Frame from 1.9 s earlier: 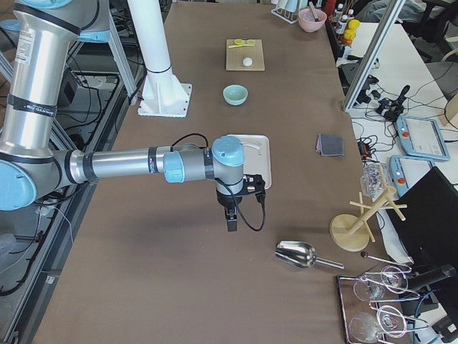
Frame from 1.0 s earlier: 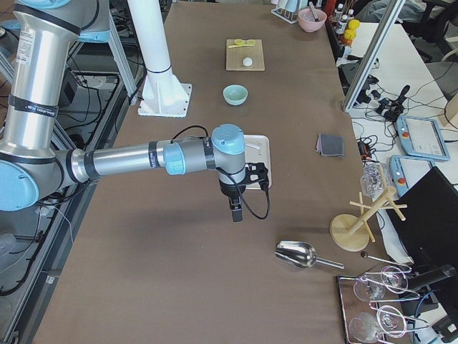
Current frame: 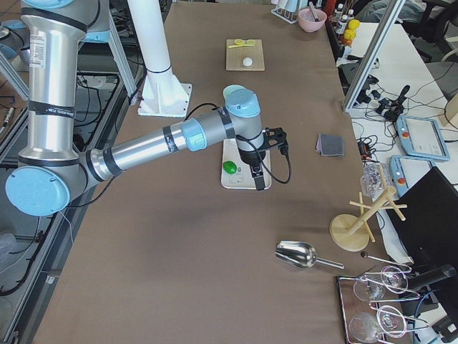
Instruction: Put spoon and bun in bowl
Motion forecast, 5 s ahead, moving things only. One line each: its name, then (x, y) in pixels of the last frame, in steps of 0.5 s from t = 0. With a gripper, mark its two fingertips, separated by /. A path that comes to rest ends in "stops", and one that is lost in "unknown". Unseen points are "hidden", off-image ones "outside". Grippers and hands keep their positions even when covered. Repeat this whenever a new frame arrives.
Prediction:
white spoon: hidden hidden (243, 143) (243, 143) (243, 143) (243, 143) (243, 143) (243, 143) (244, 138) (245, 130) (246, 119)
left gripper: (260, 190)/(260, 187) (256, 176)/(253, 173) (251, 162)/(247, 160) (246, 153)/(241, 150) (247, 152)/(243, 149) (248, 151)/(244, 148) (248, 150)/(246, 147) (249, 149)/(247, 146) (250, 143)/(249, 140) (252, 134)/(251, 131) (252, 122)/(252, 119)

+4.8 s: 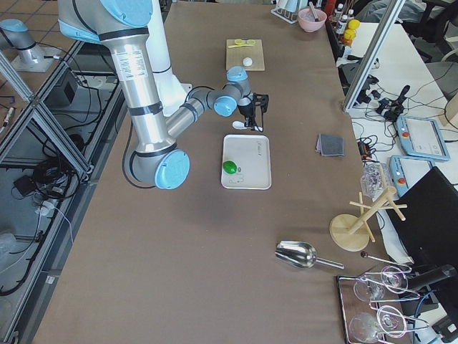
white spoon: (245, 126) (246, 111) (247, 95) (244, 92) (240, 97) (240, 97) hidden hidden hidden hidden hidden
left gripper: (253, 130)/(252, 127) (251, 114)/(251, 111) (250, 98)/(251, 95) (248, 93)/(248, 90) (247, 98)/(247, 95) (257, 112)/(256, 109) (263, 125)/(262, 122) (265, 137)/(264, 134) (266, 141)/(265, 139) stops
right gripper: outside outside outside outside outside (258, 40)/(265, 38) (254, 46)/(261, 44) (245, 57)/(254, 54) (243, 61)/(251, 58) (244, 62)/(251, 59) (242, 66)/(249, 63)

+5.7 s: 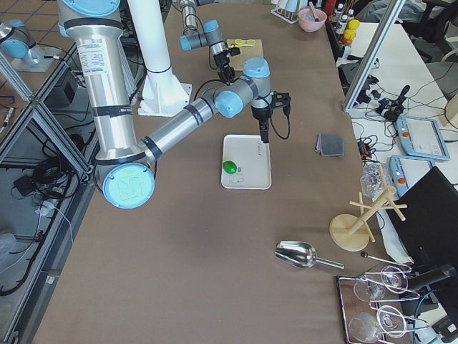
left gripper: (266, 143)/(265, 140) (263, 160)/(262, 158) (260, 178)/(260, 175) (252, 201)/(252, 198) (229, 241)/(229, 238) (219, 263)/(219, 259) (230, 252)/(230, 249) (236, 246)/(236, 243) (237, 244)/(237, 241) stops
right gripper: (227, 85)/(233, 82) (240, 72)/(247, 68) (253, 59)/(260, 53) (262, 44)/(268, 38) (260, 23)/(264, 21) (259, 11)/(260, 10) outside outside outside outside outside

